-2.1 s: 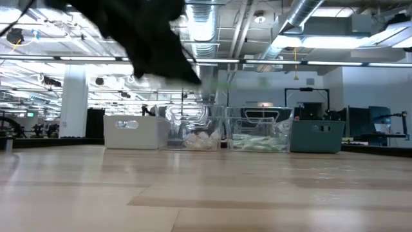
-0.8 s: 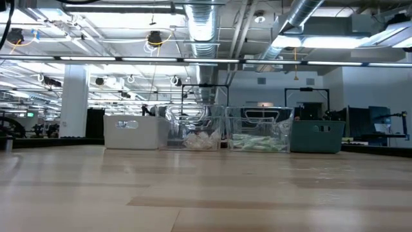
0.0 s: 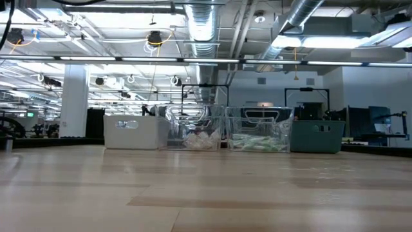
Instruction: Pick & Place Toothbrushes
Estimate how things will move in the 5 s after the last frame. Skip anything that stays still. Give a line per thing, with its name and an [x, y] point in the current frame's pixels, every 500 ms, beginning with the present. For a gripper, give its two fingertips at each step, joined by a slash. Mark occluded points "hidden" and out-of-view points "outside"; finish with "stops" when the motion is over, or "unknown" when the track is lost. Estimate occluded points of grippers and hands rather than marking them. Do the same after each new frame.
wrapped green toothbrush: hidden hidden hidden hidden hidden [210, 3] [238, 77] [240, 82] [244, 105] [250, 124] [251, 138]
robot's right gripper: outside outside outside outside outside outside [235, 72]/[235, 72] [238, 82]/[238, 82] [242, 104]/[243, 104] [244, 124]/[245, 124] [238, 118]/[243, 119]

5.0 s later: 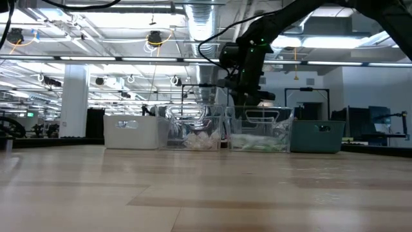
robot's left gripper: outside outside outside outside outside outside outside outside outside outside [110, 21]/[99, 8]
robot's right gripper: [238, 118]/[243, 119] [236, 106]/[245, 108] [217, 53]/[224, 58] outside/[190, 0] [211, 37]/[215, 44] [276, 16]/[273, 30] [318, 20]/[309, 34] [336, 24]/[327, 37] [324, 53]/[319, 64] stops

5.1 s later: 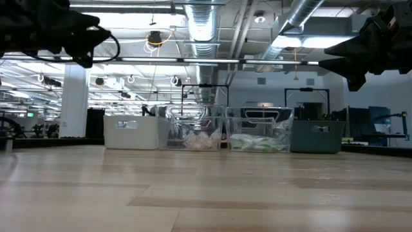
robot's left gripper: [110, 31]/[99, 19] [98, 32]/[87, 21] [101, 61]/[91, 53] [101, 82]/[91, 76] [102, 85]/[91, 80] [102, 85]/[91, 80] [102, 84]/[91, 78] [103, 83]/[92, 77] stops

